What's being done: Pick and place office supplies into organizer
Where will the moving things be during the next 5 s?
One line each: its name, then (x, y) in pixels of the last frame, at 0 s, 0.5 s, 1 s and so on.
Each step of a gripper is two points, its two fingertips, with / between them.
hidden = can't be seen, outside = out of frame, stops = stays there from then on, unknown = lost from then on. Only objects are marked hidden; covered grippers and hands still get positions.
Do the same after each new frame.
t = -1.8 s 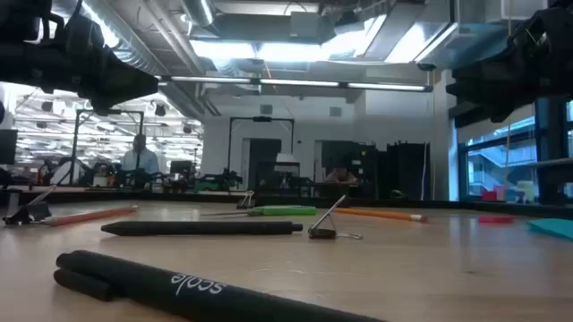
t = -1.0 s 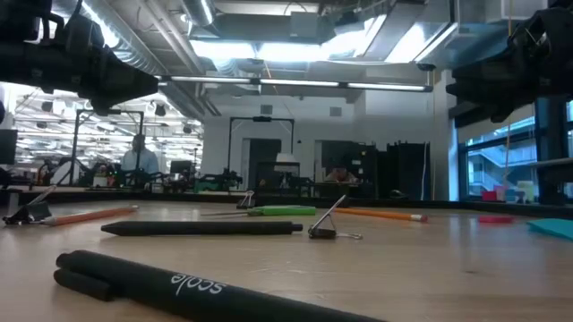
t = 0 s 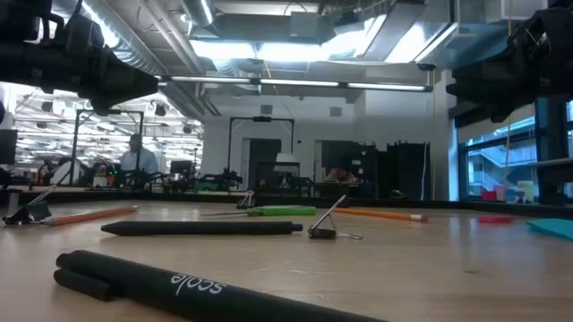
robot's left gripper: (159, 91)/(159, 85) (159, 91)/(159, 85) (159, 91)/(159, 85) (159, 91)/(159, 85) (159, 92)/(160, 87) (158, 94)/(159, 89) (159, 97)/(161, 85) (191, 78)/(192, 61) (243, 135)/(250, 123) (252, 172)/(259, 166) (248, 187)/(257, 182)

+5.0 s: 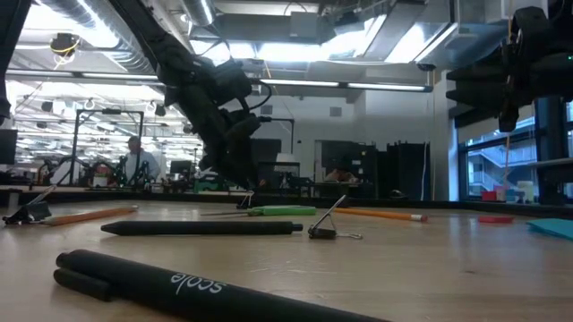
robot's left gripper: (248, 187)/(257, 182) (248, 187)/(258, 183) (248, 203)/(259, 198) (249, 202)/(256, 200) (253, 200)/(253, 200) (253, 200)/(253, 200) (256, 183)/(256, 183) (238, 188)/(240, 187) (235, 191)/(244, 187) (234, 197)/(240, 194) (236, 196)/(238, 195)

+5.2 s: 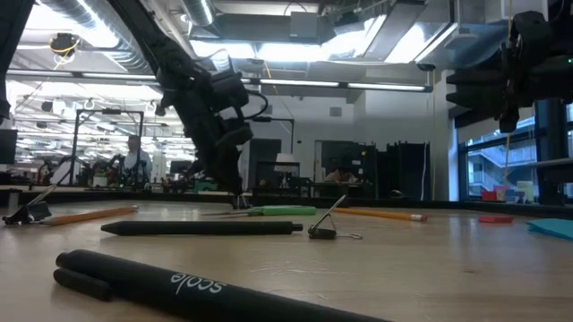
black binder clip: (240, 202) (243, 201) (265, 171) (273, 160) (267, 174) (265, 187) (261, 194) stops
robot's left gripper: (239, 194)/(240, 194) (243, 192)/(243, 192) (260, 172)/(260, 172) (269, 156)/(269, 156) (264, 171)/(264, 171) (265, 177)/(265, 177) (264, 177)/(266, 177) (279, 135)/(281, 134) (255, 138)/(256, 135) stops
robot's right gripper: (446, 81)/(446, 97) (446, 81)/(446, 96) (446, 81)/(446, 97) (446, 81)/(446, 97) (446, 81)/(446, 96) (446, 81)/(446, 96) (446, 81)/(446, 96) (446, 43)/(444, 57) (409, 27)/(409, 36) (448, 84)/(436, 84) (468, 131)/(450, 126)

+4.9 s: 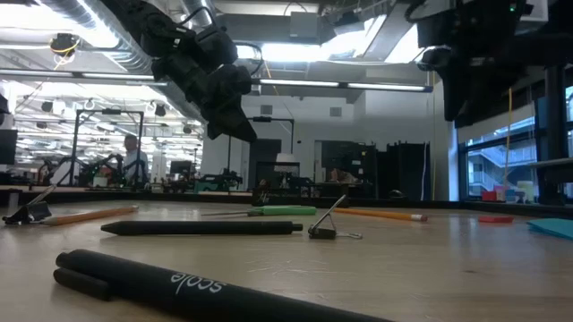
pink eraser: (495, 219) (495, 219) (495, 219) (495, 219) (495, 219) (495, 219) (495, 219) (498, 220) (503, 220) (480, 210) (382, 152)
robot's left gripper: (254, 140)/(255, 138) (254, 140)/(255, 137) (254, 140)/(255, 137) (254, 140)/(255, 138) (254, 140)/(255, 138) (254, 140)/(255, 138) (254, 140)/(255, 138) (254, 140)/(255, 138) (254, 140)/(255, 138) (254, 141)/(255, 138) (219, 160)/(220, 158)
robot's right gripper: (468, 127)/(450, 122) (452, 137)/(442, 129) (451, 138)/(438, 129) (483, 164)/(456, 159) (502, 204)/(472, 196) (502, 219)/(471, 210) (503, 223)/(472, 214) (515, 229)/(485, 223) (511, 232)/(499, 230) (489, 219)/(480, 217) (368, 150)/(366, 148)

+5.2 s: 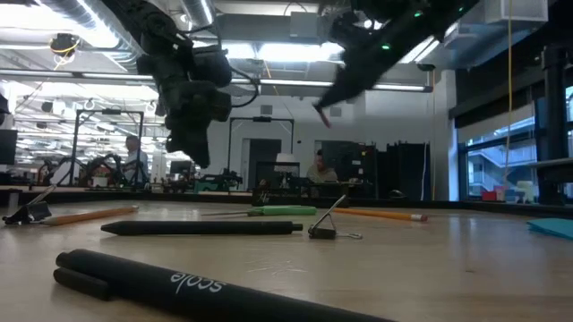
pink eraser: (322, 115) (284, 146) (282, 176) (283, 181) (285, 184) (280, 189) (272, 196) stops
robot's left gripper: (204, 167)/(205, 165) (196, 171)/(197, 169) (195, 171)/(196, 169) (196, 171)/(197, 169) (197, 171)/(198, 169) (197, 170)/(198, 168) (197, 170)/(198, 168) (196, 170)/(197, 168) (220, 162)/(220, 160) (236, 187)/(237, 187) (238, 195)/(238, 195)
robot's right gripper: (314, 107)/(315, 107) (277, 138)/(280, 138) (276, 171)/(279, 170) (277, 177)/(280, 177) (278, 177)/(281, 176) (278, 177)/(281, 176) (276, 177)/(283, 176) (277, 162)/(281, 161) (295, 161)/(290, 164) (299, 164)/(292, 164) (299, 164)/(293, 165)

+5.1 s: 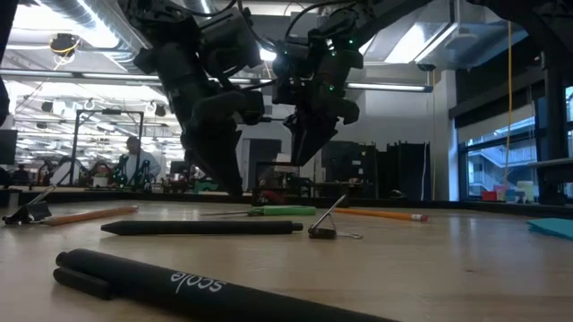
green-handled scissors: (267, 211) (268, 210) (268, 210) (268, 210) (265, 210) (258, 209) stops
robot's left gripper: (238, 195)/(239, 194) (238, 212)/(238, 212) (236, 214)/(236, 213) (235, 214)/(235, 214) (234, 215)/(234, 215) (222, 219)/(222, 219) (219, 221)/(219, 221) (217, 230)/(217, 230) (217, 230)/(217, 230) (217, 230)/(217, 230) (216, 216)/(216, 216)
robot's right gripper: (299, 164)/(293, 165) (297, 164)/(291, 164) (304, 180)/(294, 179) (289, 173)/(285, 176) (291, 168)/(294, 176) (289, 201)/(295, 206) (285, 201)/(292, 206) (303, 204)/(309, 209) (277, 183)/(278, 187) (272, 187)/(271, 186) (273, 188)/(272, 186)

